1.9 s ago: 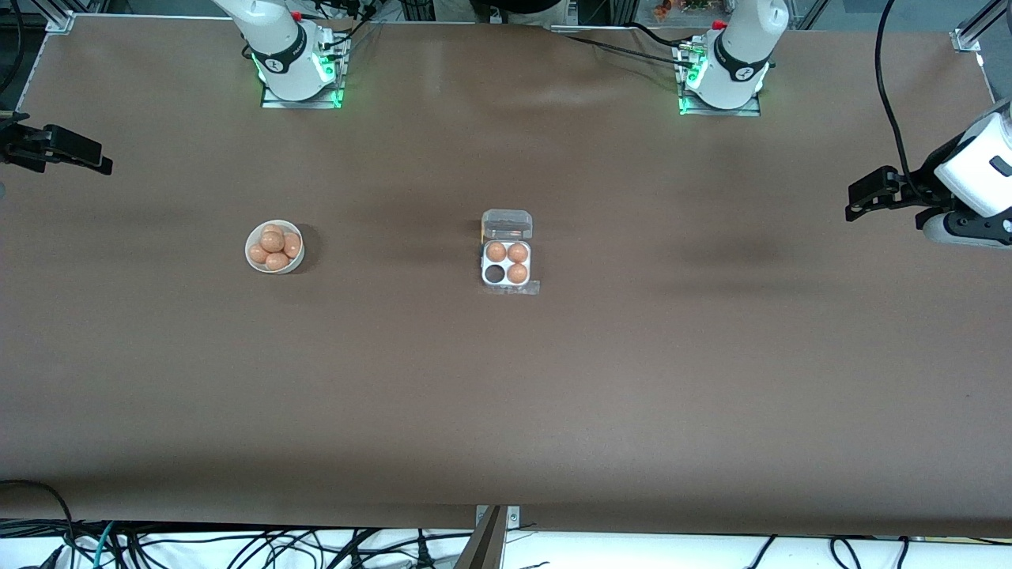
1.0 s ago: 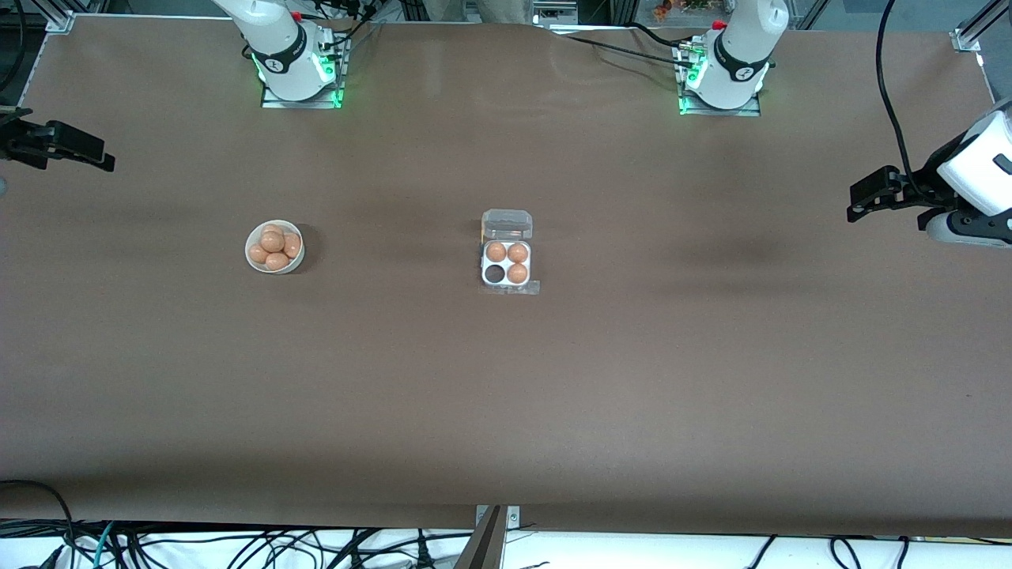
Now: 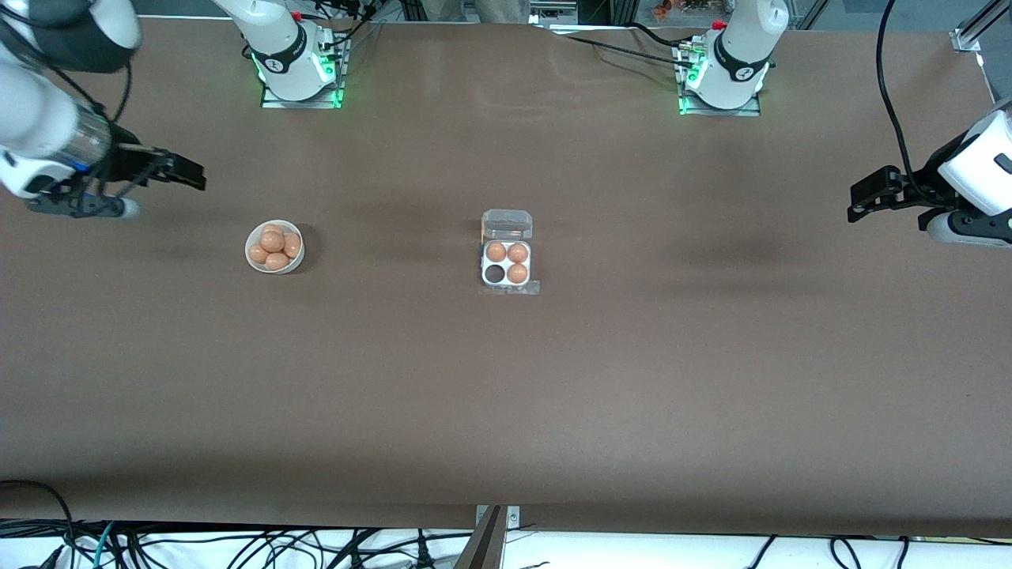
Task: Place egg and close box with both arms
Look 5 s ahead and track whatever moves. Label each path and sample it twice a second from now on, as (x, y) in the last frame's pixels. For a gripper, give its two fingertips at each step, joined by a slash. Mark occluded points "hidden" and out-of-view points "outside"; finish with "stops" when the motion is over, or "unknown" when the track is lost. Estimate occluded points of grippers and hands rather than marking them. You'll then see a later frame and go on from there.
brown egg: (272, 240) (272, 240) (272, 240) (272, 240) (272, 240) (272, 240) (273, 242) (266, 239) (227, 219) (181, 206) (308, 249)
robot's right gripper: (146, 180)/(198, 184) (202, 209)/(249, 212) (226, 230)/(270, 233) (245, 238)/(286, 239) (251, 241)/(291, 243) (252, 242)/(291, 243) (262, 244)/(283, 244) (258, 243)/(279, 242) (213, 218)/(238, 218) (166, 205)/(195, 206) (298, 246)/(325, 250)

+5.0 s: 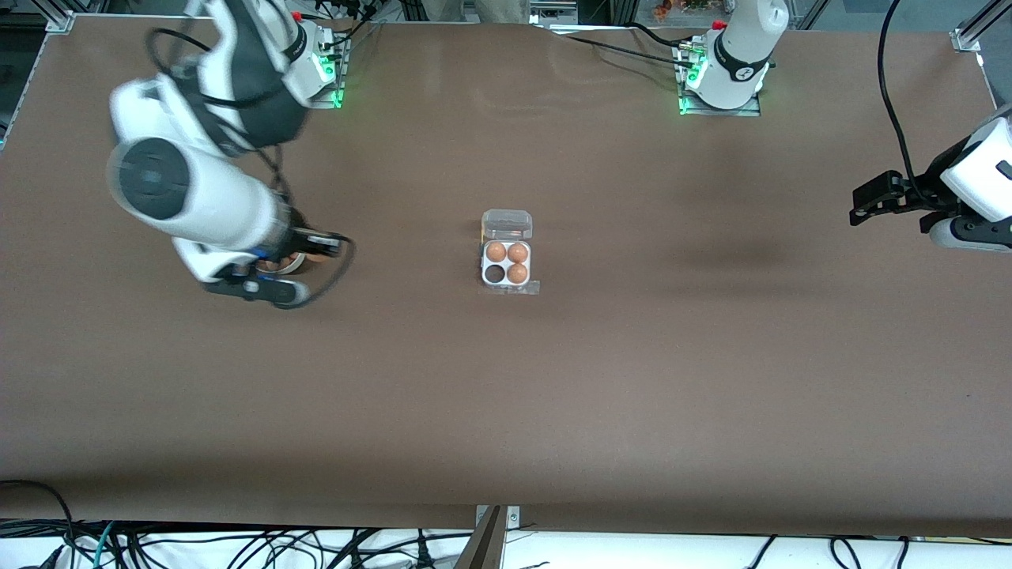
brown egg: (315, 251) (403, 271) (457, 274) (491, 274) stops
robot's left gripper: (855, 218)/(920, 224) (852, 220)/(917, 226) (851, 223)/(915, 229) (847, 225)/(911, 231) (847, 226)/(911, 232) (847, 226)/(911, 232) (841, 225)/(905, 232) (733, 219)/(782, 223) (612, 184)/(622, 184) (560, 175)/(568, 174) (526, 176)/(534, 175)
robot's right gripper: (306, 248)/(332, 252) (392, 270)/(416, 274) (449, 273)/(472, 277) (475, 267)/(497, 272) (484, 270)/(505, 275) (478, 270)/(507, 277) (470, 269)/(511, 278) (416, 261)/(461, 272) (290, 244)/(344, 251) (145, 217)/(203, 217) (67, 201)/(129, 201)

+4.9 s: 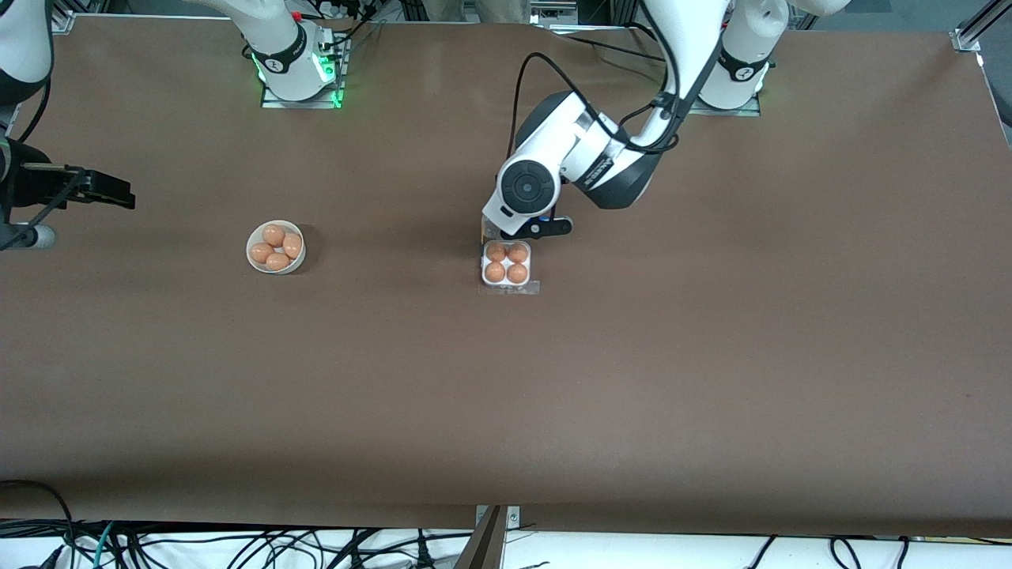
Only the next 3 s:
clear plastic egg box lid: (508, 224) (506, 235) (506, 250) (506, 260) stops
robot's left gripper: (528, 176)/(536, 176) (515, 186)/(520, 186) (503, 215)/(510, 214) (509, 250)/(524, 247) (571, 299)/(607, 290) (652, 315)/(707, 309) (802, 284)/(866, 286)
robot's right gripper: (69, 202)/(131, 202) (72, 200)/(131, 197) (92, 199)/(152, 196) (81, 187)/(142, 186) (83, 184)/(144, 184) (77, 178)/(138, 177) (73, 176)/(135, 176)

